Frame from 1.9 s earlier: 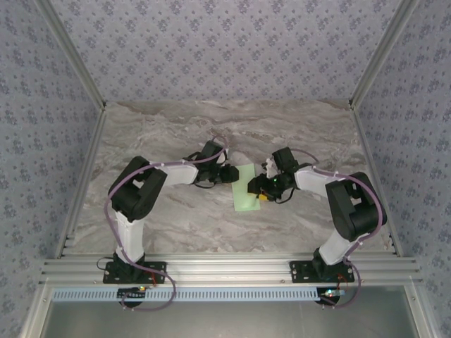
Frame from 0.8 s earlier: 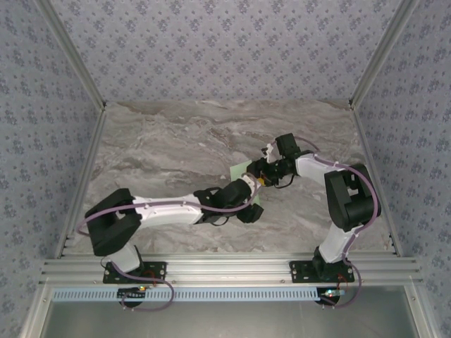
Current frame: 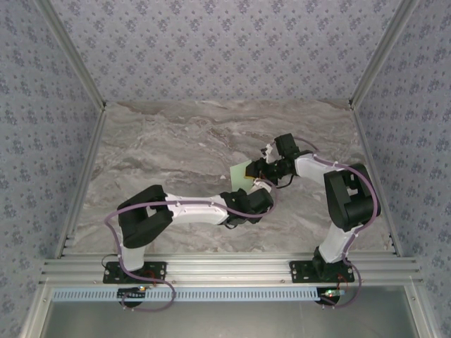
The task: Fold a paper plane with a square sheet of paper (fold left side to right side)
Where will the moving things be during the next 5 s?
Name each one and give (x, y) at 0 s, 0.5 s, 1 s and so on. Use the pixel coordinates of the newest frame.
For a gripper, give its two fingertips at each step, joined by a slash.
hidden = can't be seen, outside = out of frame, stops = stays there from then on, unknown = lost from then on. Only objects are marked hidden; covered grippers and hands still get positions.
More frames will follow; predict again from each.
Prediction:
robot's left gripper: (245, 197)/(258, 207) (249, 201)/(254, 204) (252, 201)/(252, 202) (244, 198)/(244, 198) (236, 193)/(236, 193) stops
robot's right gripper: (243, 177)/(250, 182) (243, 177)/(250, 182) (243, 176)/(250, 181) (257, 164)/(265, 169) (255, 199)/(256, 200) (257, 207)/(258, 207) (257, 207)/(258, 207) (257, 207)/(258, 207) (257, 207)/(258, 207) (257, 207)/(258, 207) (253, 196)/(253, 196)

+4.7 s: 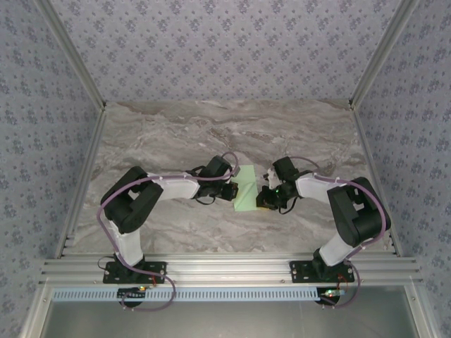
robot's left gripper: (235, 193)/(235, 193) (235, 193)/(235, 193) (235, 193)/(235, 193) (235, 193)/(235, 193) (233, 191)/(235, 192) (237, 195)/(241, 196) (242, 208)/(245, 209) (240, 208)/(243, 209) (240, 210)/(243, 210) (238, 208)/(242, 209) (240, 205)/(244, 206)
robot's right gripper: (257, 207)/(258, 207) (248, 189)/(248, 189) (241, 188)/(241, 188) (244, 192)/(245, 192) stops

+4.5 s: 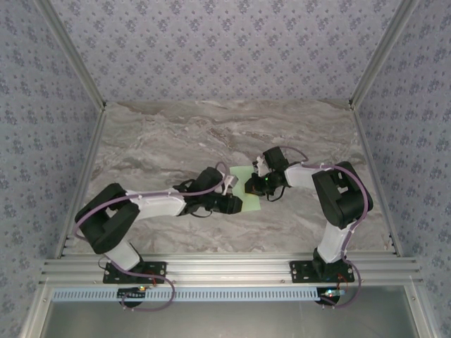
robot's left gripper: (238, 207)/(242, 207) (240, 206)/(244, 206) (241, 207)/(245, 207) (240, 208)/(241, 208) (240, 208)/(240, 208) (240, 207)/(240, 207) (240, 207)/(240, 207) (237, 209)/(238, 209) (224, 209)/(228, 209) (234, 192)/(242, 191) (235, 189)/(236, 189)
robot's right gripper: (245, 192)/(245, 193) (245, 192)/(245, 193) (245, 193)/(245, 193) (247, 192)/(247, 192) (241, 199)/(241, 199) (243, 198)/(243, 198) (252, 189)/(252, 189) (254, 187)/(254, 187) (253, 176)/(259, 178) (261, 182)/(269, 185) (257, 189)/(266, 193)

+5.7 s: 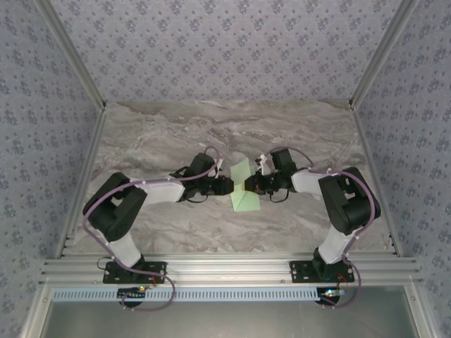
light green paper sheet: (245, 186) (246, 159) (239, 138) (234, 146) (230, 163) (226, 179) (227, 188) (231, 192) stops
robot's left gripper: (229, 187)/(233, 187) (209, 164)/(220, 160) (229, 157)/(231, 157) (230, 156)/(230, 156) (230, 172)/(230, 172) (213, 191)/(213, 191) (224, 199)/(226, 200) (239, 196)/(253, 202) (209, 189)/(223, 187) (217, 193)/(228, 190) (219, 195)/(229, 192)
robot's right gripper: (242, 188)/(243, 189) (252, 154)/(252, 154) (236, 148)/(236, 148) (237, 150)/(238, 149) (294, 155)/(311, 159) (322, 166)/(345, 172) (321, 170)/(343, 176) (306, 171)/(330, 175) (263, 182)/(277, 184) (246, 184)/(261, 183) (247, 187)/(261, 186)

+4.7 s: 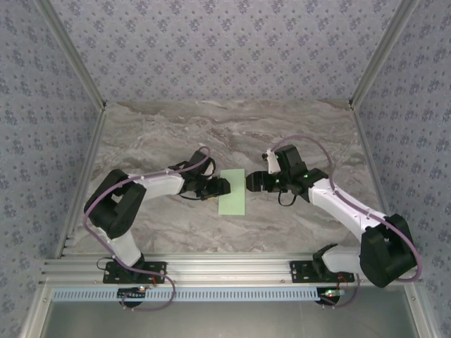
robot's left gripper: (217, 195)/(228, 192) (221, 194)/(228, 192) (224, 191)/(225, 191) (225, 192)/(226, 192) (226, 193)/(226, 192) (215, 189)/(222, 186) (231, 178)/(233, 177) (237, 185)/(238, 185) stops
robot's right gripper: (247, 184)/(261, 183) (247, 192)/(261, 190) (233, 222)/(248, 206) (227, 225)/(237, 207) (227, 206)/(228, 204) (231, 211)/(231, 211) (233, 212)/(233, 212) (231, 211)/(231, 211) (238, 203)/(238, 203) stops

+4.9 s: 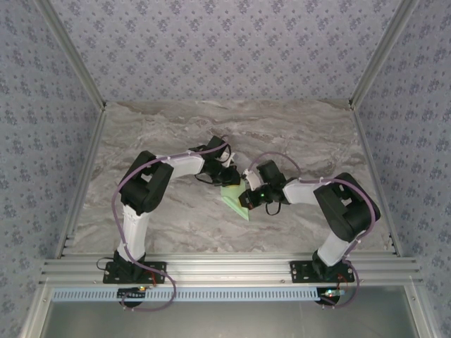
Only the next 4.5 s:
robot's left gripper: (238, 185)/(240, 185) (231, 178)/(236, 177) (224, 190)/(225, 190) (231, 201)/(231, 201) stops
robot's right gripper: (239, 202)/(239, 202) (238, 202)/(238, 202) (238, 202)/(238, 202) (238, 203)/(238, 203) (237, 202)/(238, 202) (240, 191)/(246, 189) (235, 210)/(239, 210) (236, 215)/(240, 215) (239, 217)/(242, 217) (245, 224)/(247, 223)

